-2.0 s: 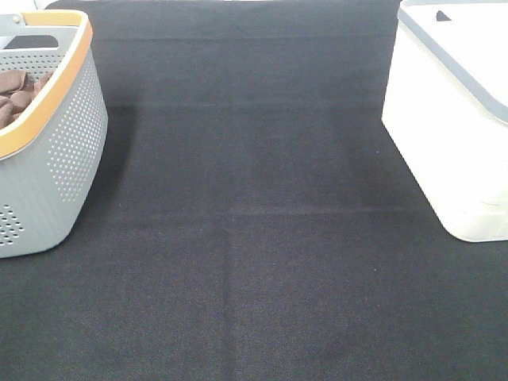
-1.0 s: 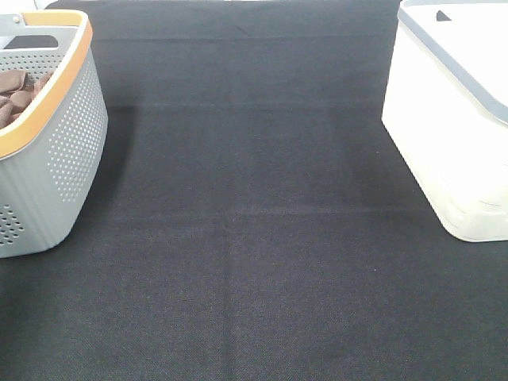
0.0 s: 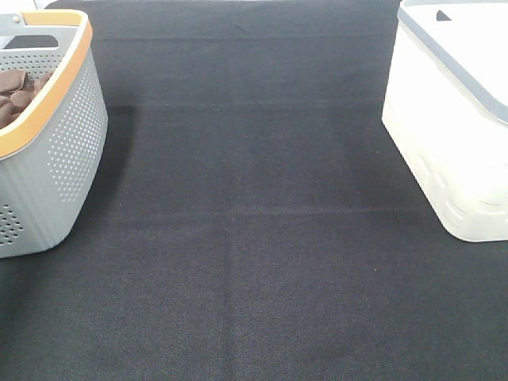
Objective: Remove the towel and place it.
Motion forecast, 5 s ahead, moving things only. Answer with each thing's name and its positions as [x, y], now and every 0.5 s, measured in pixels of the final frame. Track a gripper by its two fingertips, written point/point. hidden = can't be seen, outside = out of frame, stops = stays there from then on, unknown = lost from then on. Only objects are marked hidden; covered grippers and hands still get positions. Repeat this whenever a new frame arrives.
brown towel: [6, 105] [6, 105] [6, 105] [6, 105] [6, 105] [7, 96] [10, 69] [14, 47] [23, 43] [35, 42] [89, 46]
right gripper: outside outside outside outside outside outside outside outside outside [480, 143]/[489, 102] [441, 56]/[446, 17]

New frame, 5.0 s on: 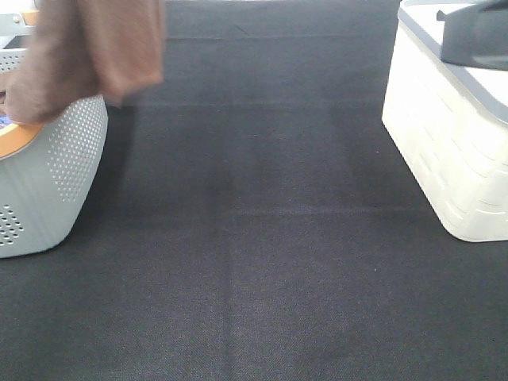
brown towel: [89, 46] [197, 53] [306, 60] [296, 74] [286, 89] [293, 91] [310, 84] [322, 81] [329, 81] [321, 86] [271, 103]
right gripper: [441, 56]/[446, 17] [338, 103]/[368, 54] [235, 151]/[291, 90] [233, 139]/[263, 93] [231, 128]/[235, 96] [241, 128]/[232, 105] [259, 138]/[245, 117] [273, 139]/[263, 120] [284, 134]/[282, 117] [286, 137]/[289, 124] [282, 136]/[287, 127]

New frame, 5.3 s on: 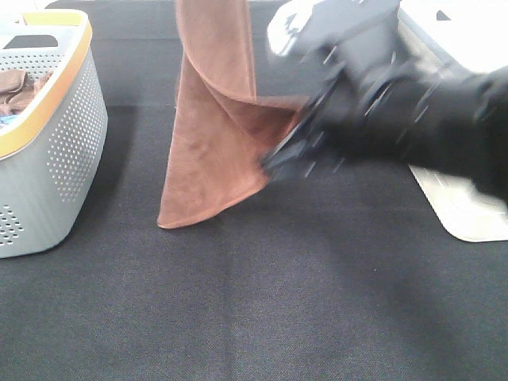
brown towel: [222, 115] [277, 87] [271, 59] [254, 46] [249, 73] [250, 112] [235, 131] [227, 135] [238, 128] stops
left gripper: outside outside outside outside [143, 33]/[149, 32] [137, 85]/[143, 84] [136, 107]/[142, 106] stops
right gripper: [297, 113]/[302, 106] outside outside outside [306, 24]/[311, 21] [299, 82]/[304, 79] [273, 124]/[278, 121] [272, 138]/[277, 135] [320, 119]/[324, 116] [314, 121]/[318, 117] [321, 120]/[325, 116]

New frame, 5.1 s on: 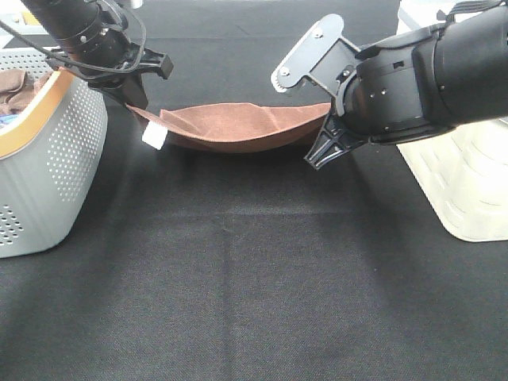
brown towel: [238, 127] [238, 126] [228, 133] [207, 152] [189, 180] [217, 169] [260, 95] [256, 58] [249, 84] [243, 124] [240, 152]
left gripper: [138, 110]/[144, 109] [138, 111]/[144, 109] [137, 111]/[144, 110] [137, 113]/[143, 111] [135, 115]/[141, 113] [138, 111]/[144, 109] [147, 57]/[153, 54] outside outside [161, 121]/[167, 119] [155, 153]/[161, 152]
right gripper: [325, 119]/[329, 115] [330, 117]/[334, 113] [285, 132]/[290, 128] [222, 164]/[227, 160] [222, 203]/[227, 199] [251, 142]/[257, 142] outside outside outside [340, 113]/[346, 113] [337, 145]/[343, 145]

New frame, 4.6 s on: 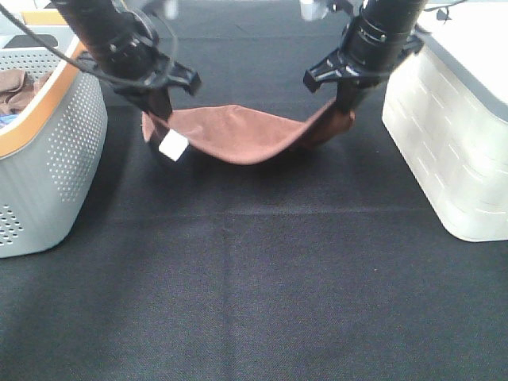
brown towel: [242, 133] [240, 158] [240, 191] [240, 230] [240, 244] stops
left gripper: [161, 121]/[167, 119] [152, 162]/[159, 161] [127, 218]/[134, 218] [105, 240]/[137, 252] [79, 189]/[136, 204] outside outside outside outside outside outside
right gripper: [340, 113]/[346, 113] [338, 155]/[344, 155] [361, 223]/[368, 224] [350, 240]/[389, 239] [347, 192]/[407, 193] outside outside outside outside outside outside

